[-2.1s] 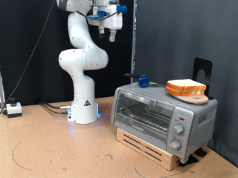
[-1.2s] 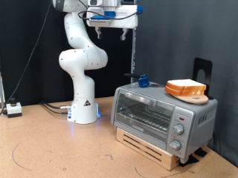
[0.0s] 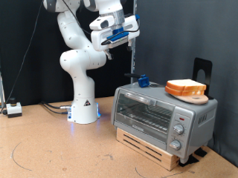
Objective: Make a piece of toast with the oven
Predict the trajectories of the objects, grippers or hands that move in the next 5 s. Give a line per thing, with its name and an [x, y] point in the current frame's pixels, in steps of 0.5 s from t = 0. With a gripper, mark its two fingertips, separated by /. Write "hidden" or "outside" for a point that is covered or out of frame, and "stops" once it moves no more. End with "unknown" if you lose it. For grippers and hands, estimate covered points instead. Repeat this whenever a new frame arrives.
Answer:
glass oven door with handle: [143, 116] [143, 116] [143, 116] [143, 116] [143, 116] [143, 116] [142, 117] [137, 121] [134, 125] [134, 126] [133, 127]
gripper: [112, 58]/[129, 51] [114, 64]/[130, 55] [114, 78]/[130, 70] [116, 83]/[131, 74] [115, 92]/[130, 83] [115, 99]/[130, 91] [115, 103]/[130, 95] [104, 109]/[121, 102] [96, 123]/[114, 117] [95, 129]/[114, 122] [97, 129]/[116, 121]

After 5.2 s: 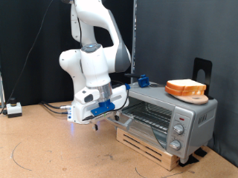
glass oven door with handle: [132, 128] [132, 129] [131, 130] [131, 130] [132, 129] [131, 130] [130, 131] [129, 135] [127, 140] [125, 145] [124, 146]
gripper: [97, 129]/[116, 121] [95, 129]/[115, 122] [95, 135]/[115, 128] [97, 136]/[117, 127] [98, 135]/[118, 127] [99, 135]/[118, 127] [99, 135]/[118, 126] [96, 137]/[116, 129] [87, 147]/[108, 142] [84, 160]/[106, 155] [74, 163]/[96, 159]

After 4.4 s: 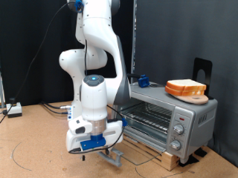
gripper: [85, 158]/[106, 153] [76, 163]/[98, 159] [66, 160]/[88, 155] [81, 150]/[101, 139] [91, 130]/[107, 116] [95, 111]/[110, 96] [108, 101]/[118, 83] [123, 79]/[123, 63] [125, 73]/[121, 61] [133, 57]/[124, 50] [134, 49]/[126, 45]

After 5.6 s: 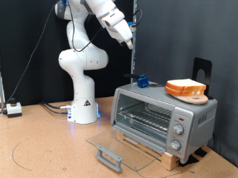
spatula with blue grip block: [145, 82] [145, 82] [145, 82] [145, 82] [145, 82] [145, 82] [145, 82] [145, 81] [146, 81] [147, 77] [146, 72]
gripper: [130, 48]/[124, 46] [125, 57]/[121, 54] [129, 58]/[125, 54] [138, 64]/[134, 60] [142, 70]/[137, 66] [144, 77]/[139, 72] [144, 81]/[139, 77] [146, 85]/[141, 80] [145, 84]/[143, 81] [146, 82]/[144, 80] [148, 73]/[146, 71]

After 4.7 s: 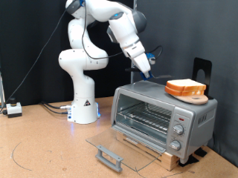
spatula with blue grip block: [148, 74] [145, 71] [133, 71] [119, 72] [108, 78] [114, 80] [121, 85] [122, 83] [122, 84] [125, 84] [128, 85]
gripper: [147, 76]/[145, 74] [145, 73]/[144, 71] [131, 74]/[131, 72] [116, 75]/[116, 72] [106, 82]/[106, 80] [112, 82]/[112, 79] [119, 88]/[118, 85] [122, 86]/[119, 83] [121, 87]/[118, 84] [125, 87]/[123, 85] [127, 88]/[124, 86]

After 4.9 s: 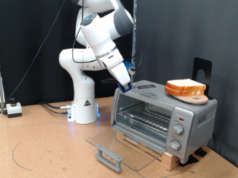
spatula with blue grip block: [127, 85] [131, 86] [137, 87] [141, 88] [143, 87] [148, 87] [157, 86] [162, 85] [162, 83] [157, 81] [145, 82]
slice of bread: [186, 85] [186, 85] [186, 85] [186, 85] [186, 85] [187, 85] [187, 85] [187, 85] [186, 81] [182, 78] [170, 77]
gripper: [127, 88]/[124, 85] [131, 88]/[128, 86] [136, 90]/[133, 87] [141, 90]/[137, 87] [143, 90]/[139, 87] [148, 89]/[144, 86] [157, 88]/[152, 86] [163, 87]/[159, 85] [163, 86]/[159, 83] [156, 84]/[152, 81] [145, 85]/[142, 82]

